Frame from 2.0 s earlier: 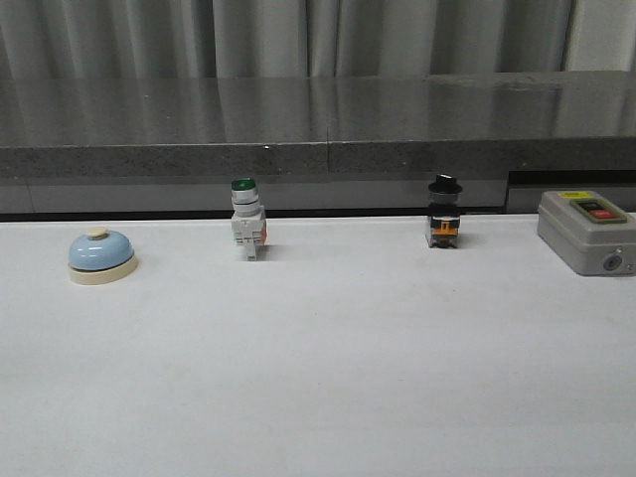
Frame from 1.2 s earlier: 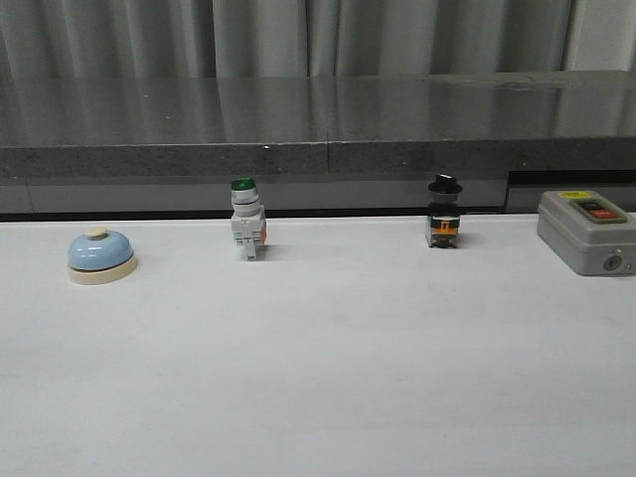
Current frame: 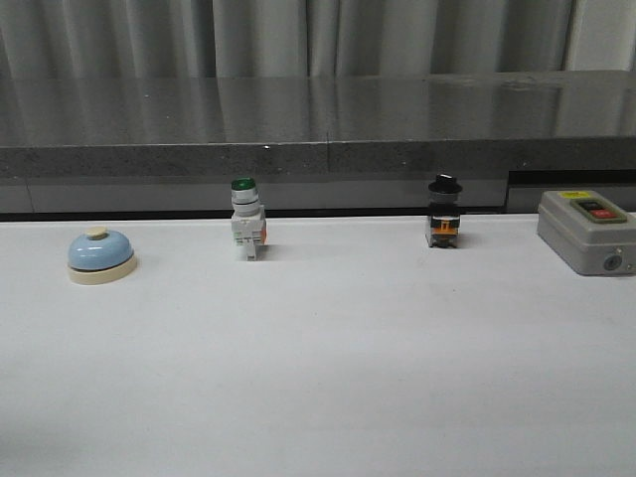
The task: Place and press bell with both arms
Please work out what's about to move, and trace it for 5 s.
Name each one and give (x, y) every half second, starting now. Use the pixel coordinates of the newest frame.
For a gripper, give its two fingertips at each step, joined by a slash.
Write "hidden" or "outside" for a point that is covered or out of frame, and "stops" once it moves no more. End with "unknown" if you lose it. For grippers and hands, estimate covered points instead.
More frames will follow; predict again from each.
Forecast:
blue bell with cream base: (101, 256) (101, 256) (101, 256) (101, 256) (101, 256) (97, 256) (99, 231) (161, 134) (308, 207) (332, 263) (347, 296)
robot's left gripper: outside outside/(40, 95) (70, 188)/(129, 188) (71, 240)/(128, 238) (75, 260)/(131, 257) (80, 264)/(128, 261) (86, 235)/(128, 233) (149, 136)/(189, 137) (295, 203)/(334, 214) (323, 276)/(363, 291) (322, 274)/(373, 293)

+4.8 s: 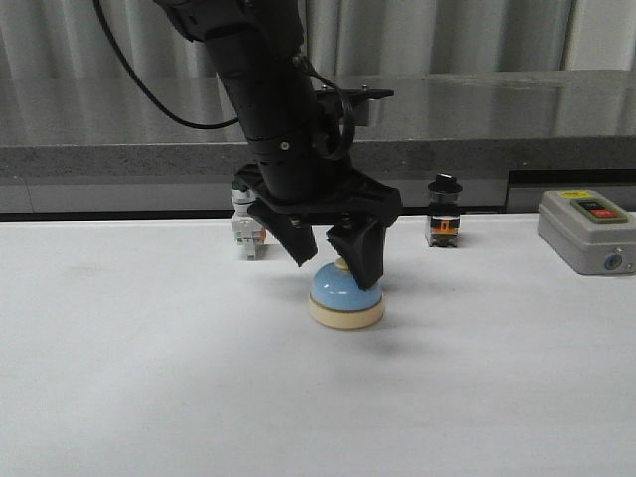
robot's left gripper: (322, 274)/(372, 292) (335, 212)/(367, 220) (247, 78)/(247, 78) (25, 38)/(25, 38) outside outside stops

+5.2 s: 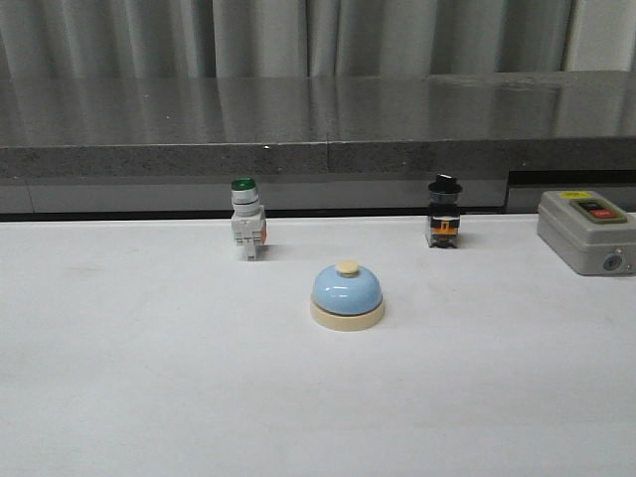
robot's right gripper: outside outside (621, 99)/(621, 99) (433, 167)/(433, 167) (354, 227)/(354, 227) (351, 279)/(351, 279) (407, 193)/(407, 193) (602, 149)/(602, 149) outside outside outside

